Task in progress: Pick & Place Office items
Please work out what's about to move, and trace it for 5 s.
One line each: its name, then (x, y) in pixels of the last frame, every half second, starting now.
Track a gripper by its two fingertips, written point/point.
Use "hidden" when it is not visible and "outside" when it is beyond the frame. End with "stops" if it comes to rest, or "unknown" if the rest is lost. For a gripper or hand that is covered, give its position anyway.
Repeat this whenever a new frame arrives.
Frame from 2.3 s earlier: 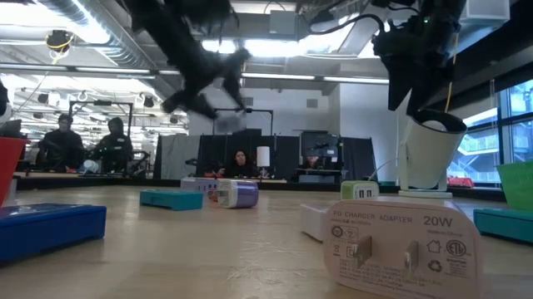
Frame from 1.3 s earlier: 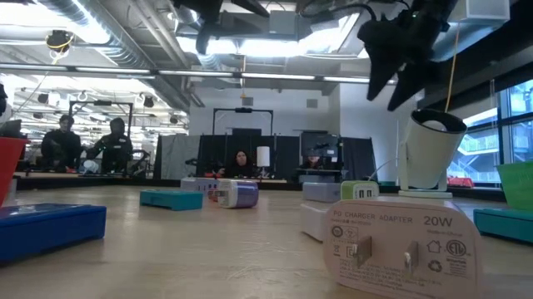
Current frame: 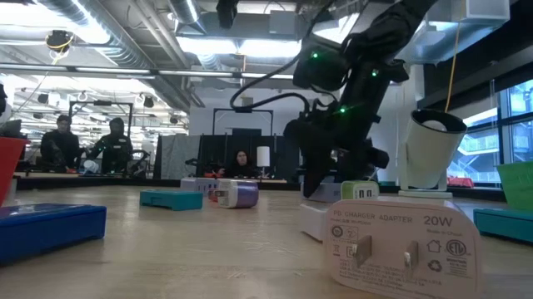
lavender-grey charger block: (322, 192) (325, 182) (326, 53) (326, 3) (461, 80) hidden hidden hidden hidden hidden hidden
robot's left gripper: outside outside outside (275, 1)/outside stops
robot's right gripper: (307, 200)/(332, 203) (310, 185)/(329, 190) (302, 48)/(315, 63) outside/(315, 5) (449, 83)/(461, 95) (527, 142)/outside outside (531, 157)/outside (398, 94)/(424, 110) (352, 125)/(387, 145) (331, 178)/(375, 196)

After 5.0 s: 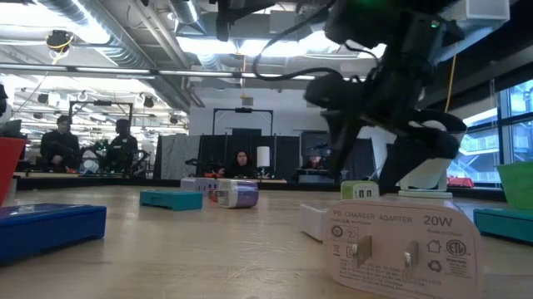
green USB charger: (360, 193) (356, 193) (328, 162) (295, 99) (305, 37) hidden (346, 15) hidden hidden hidden hidden
robot's left gripper: (275, 1)/outside (272, 16)/outside (271, 20)/outside (261, 13)/outside (249, 19)/outside (254, 23)/(260, 1) (252, 30)/(258, 8) (253, 25)/(259, 2) (253, 25)/(259, 2) (252, 28)/(258, 6) (215, 88)/(221, 79)
robot's right gripper: (331, 178)/(375, 196) (331, 211)/(359, 211) (302, 183)/(320, 185) (276, 104)/(290, 109) outside/(306, 4) outside (393, 56)/(406, 62) outside outside outside (455, 95)/(495, 97)

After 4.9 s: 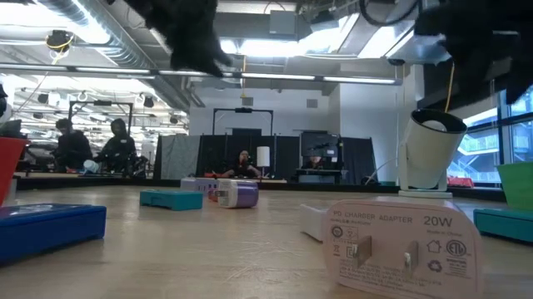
lavender multi-port USB charger: (199, 186) (199, 186) (200, 186) (204, 186) (203, 186) (204, 185) (205, 183) (211, 169) (224, 135) (232, 81) (226, 28)
robot's left gripper: (223, 76)/(230, 65) (204, 136)/(218, 133) (196, 169)/(209, 177) (203, 175)/(219, 180) (203, 171)/(222, 171) (196, 179)/(217, 179) (204, 178)/(225, 175) (202, 189)/(223, 188) (206, 180)/(226, 178) (240, 90)/(255, 69) (245, 14)/outside
robot's right gripper: (467, 104)/(510, 104) (438, 91)/(475, 93) (437, 91)/(474, 93) (437, 91)/(473, 93) (436, 91)/(472, 93) (437, 91)/(472, 93) (436, 91)/(470, 93) (435, 90)/(469, 93) (435, 90)/(469, 93) (434, 90)/(468, 93) (383, 70)/(417, 86)

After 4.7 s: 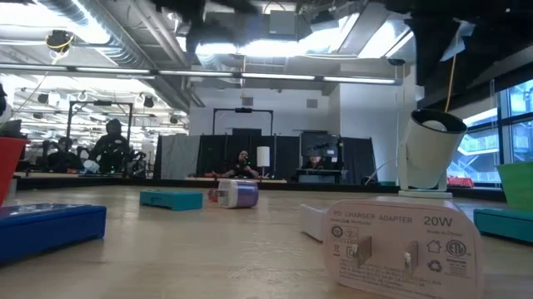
lavender multi-port USB charger: (225, 27) (227, 29) (231, 56) (243, 42) (256, 33) (269, 37) (361, 46) (456, 78) (531, 118) (531, 148) (529, 154)
robot's left gripper: (247, 38)/(257, 12) (231, 39)/(240, 29) (240, 62)/(247, 66) (250, 49)/(260, 53) (254, 38)/(261, 47) (253, 34)/(261, 42) (250, 41)/(263, 41) (245, 42)/(257, 50) (246, 41)/(257, 50) (253, 41)/(261, 46) (265, 36)/(264, 35)
robot's right gripper: (420, 86)/(455, 93) (348, 50)/(381, 73) (277, 17)/(301, 49) (241, 16)/(264, 54) (238, 35)/(251, 56) (242, 38)/(251, 53) (331, 60)/(341, 70) (473, 82)/(488, 87) outside outside (518, 157)/outside

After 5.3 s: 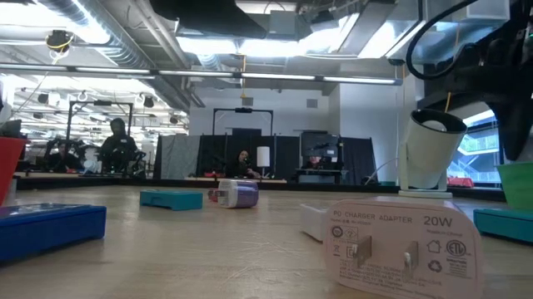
robot's left gripper: (266, 35)/(263, 32) (266, 35)/(263, 32) (266, 35)/(263, 32) (266, 35)/(263, 32) (266, 34)/(263, 32) (266, 35)/(263, 32) (265, 36)/(264, 34) (266, 37)/(266, 24) (260, 46)/(276, 11) (219, 141)/(239, 133) (221, 196)/(241, 200)
robot's right gripper: (512, 160)/outside (479, 125)/(522, 130) (389, 58)/(418, 88) (406, 100)/(438, 131) (503, 116)/outside (456, 115)/(483, 155) (447, 114)/(476, 154) (415, 112)/(445, 149) (379, 120)/(410, 151) (353, 131)/(384, 157) (345, 133)/(375, 157)

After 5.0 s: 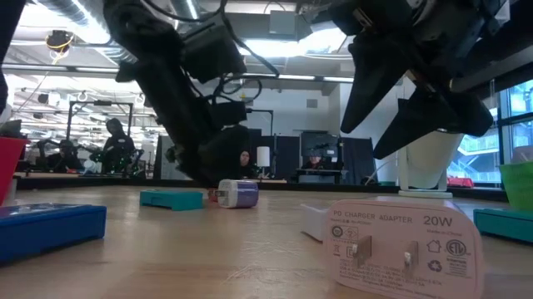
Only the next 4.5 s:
flat red case: (229, 195) (229, 195) (247, 156) hidden hidden hidden hidden hidden hidden hidden
robot's left gripper: (221, 196)/(241, 200) (226, 202)/(237, 204) (246, 160)/(256, 155) (253, 40)/(260, 26) outside (208, 0)/outside outside outside outside outside
robot's right gripper: (345, 133)/(375, 157) (341, 135)/(368, 157) (342, 140)/(368, 161) (340, 139)/(366, 160) (322, 141)/(349, 160) (316, 144)/(343, 161) stops

